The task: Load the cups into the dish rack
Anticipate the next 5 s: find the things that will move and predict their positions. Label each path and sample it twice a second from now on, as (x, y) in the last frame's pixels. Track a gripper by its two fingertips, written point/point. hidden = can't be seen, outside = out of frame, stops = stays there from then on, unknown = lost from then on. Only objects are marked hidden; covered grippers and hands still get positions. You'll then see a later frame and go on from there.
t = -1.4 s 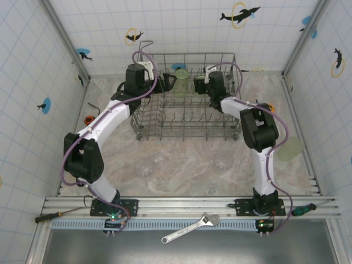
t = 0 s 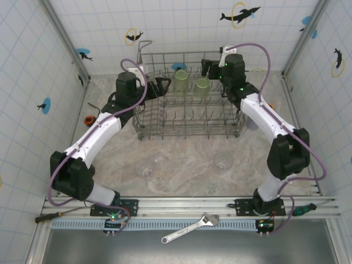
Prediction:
frosted pale green cup: hidden hidden hidden (290, 148) (290, 148) (290, 148) (291, 148) (293, 147) hidden hidden (259, 90)
robot's left gripper: (156, 85)/(170, 81) (151, 87)/(166, 82) (152, 98)/(165, 94) (150, 108)/(165, 108) (155, 120)/(171, 123) (158, 125)/(174, 130) (156, 124)/(173, 130) (157, 120)/(174, 123) (159, 111)/(177, 110) (165, 101)/(183, 99) (184, 87)/(200, 85)
robot's right gripper: (203, 60)/(223, 61) (229, 76)/(250, 79) (247, 98)/(269, 105) (262, 118)/(283, 127) (272, 127)/(290, 135) (277, 138)/(290, 144) (279, 141)/(284, 143) (282, 143)/(283, 143) (285, 131)/(286, 132) (278, 110)/(279, 111) (262, 91)/(263, 91)

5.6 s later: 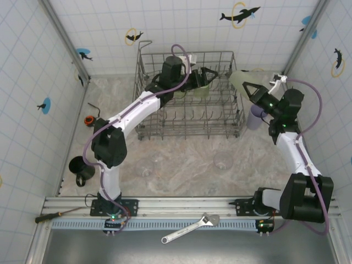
frosted pale green cup: (243, 83) (229, 85) (225, 84) (225, 82) (226, 81) (229, 79) (229, 78) (226, 76) (222, 77) (218, 78) (219, 79)
robot's left gripper: (205, 79)/(217, 75) (212, 79)/(221, 71) (215, 81)/(222, 72) (218, 75)/(220, 69) (219, 76)/(221, 69) (219, 73)/(221, 66) (226, 72)/(229, 66) (219, 67)/(223, 62) (212, 65)/(219, 62) (208, 61)/(217, 60) (210, 68)/(219, 68)
robot's right gripper: (244, 83)/(244, 83) (231, 85)/(231, 85) (225, 85)/(225, 85) (225, 83)/(225, 83) (226, 82)/(226, 82) (225, 80)/(225, 80) (227, 79)/(232, 81) (238, 79)/(246, 82) (255, 85)/(271, 91) (257, 95)/(275, 101) (257, 97)/(275, 102)

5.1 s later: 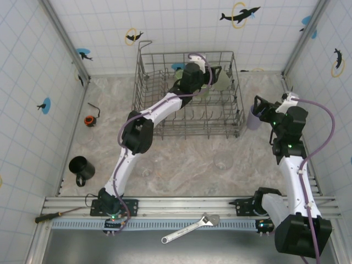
robot's left gripper: (211, 68)/(221, 69) (212, 71)/(222, 72) (213, 72)/(223, 73) (214, 73)/(228, 77) (214, 73)/(230, 77) (217, 61)/(236, 67) (189, 78)/(209, 83) (173, 88)/(193, 94) (165, 102)/(185, 108) (163, 104)/(183, 110) (163, 105)/(183, 110)
robot's right gripper: (256, 97)/(275, 103) (255, 98)/(274, 104) (254, 98)/(272, 103) (253, 98)/(271, 103) (252, 98)/(270, 103) (249, 103)/(267, 108) (252, 100)/(271, 108) (251, 99)/(270, 106) (250, 100)/(266, 104) (249, 104)/(262, 107) (248, 107)/(257, 109)

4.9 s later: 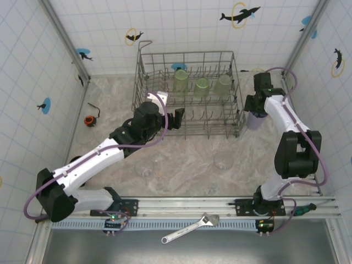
purple cup: (257, 116) (257, 116) (258, 115) (262, 98) (252, 85) (227, 83) (207, 81) (196, 80) (187, 78) (179, 80) (176, 81)
robot's left gripper: (163, 105)/(183, 110) (163, 105)/(183, 110) (162, 106)/(183, 111) (163, 107)/(183, 111) (165, 103)/(185, 107) (159, 98)/(178, 97) (160, 90)/(175, 85) (164, 84)/(173, 74) (169, 83)/(174, 72) (170, 80)/(174, 69) (169, 79)/(170, 71)
robot's right gripper: (248, 107)/(258, 109) (249, 109)/(253, 110) (251, 109)/(251, 109) (259, 92)/(260, 92) (248, 78)/(249, 78) (227, 78)/(227, 79) (211, 79)/(211, 79) (204, 76)/(204, 77) (196, 74)/(196, 75) (189, 77)/(189, 78) (186, 79)/(186, 79)

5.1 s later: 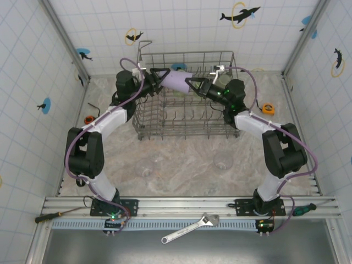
purple cup: (176, 81) (178, 85) (173, 82) (172, 84) (171, 85) (168, 92) (170, 97) (171, 99) (171, 101) stops
robot's left gripper: (169, 79)/(170, 71) (170, 81)/(173, 74) (162, 77)/(168, 71) (153, 76)/(163, 72) (159, 74)/(171, 73) (159, 80)/(172, 80) (162, 84)/(175, 86) (163, 87)/(176, 88) (163, 87)/(176, 88) (160, 87)/(179, 89) (156, 79)/(176, 79)
robot's right gripper: (186, 79)/(186, 79) (185, 80)/(188, 83) (195, 85)/(203, 89) (205, 97)/(218, 100) (210, 106)/(224, 109) (211, 107)/(226, 110) (212, 109)/(226, 112) stops

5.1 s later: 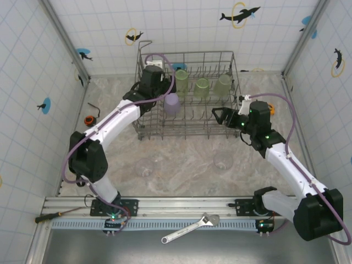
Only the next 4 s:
robot's left gripper: (154, 79)/(174, 79) (134, 93)/(155, 88) (117, 108)/(137, 99) (102, 121)/(122, 109) (91, 141)/(110, 128) (86, 154)/(104, 142) (81, 158)/(98, 145) (81, 160)/(95, 148) (84, 159)/(94, 150)
robot's right gripper: (213, 110)/(227, 113) (213, 110)/(227, 113) (213, 112)/(227, 115) (212, 114)/(226, 117) (211, 116)/(224, 119) (208, 117)/(221, 120) (205, 119)/(218, 121) stops

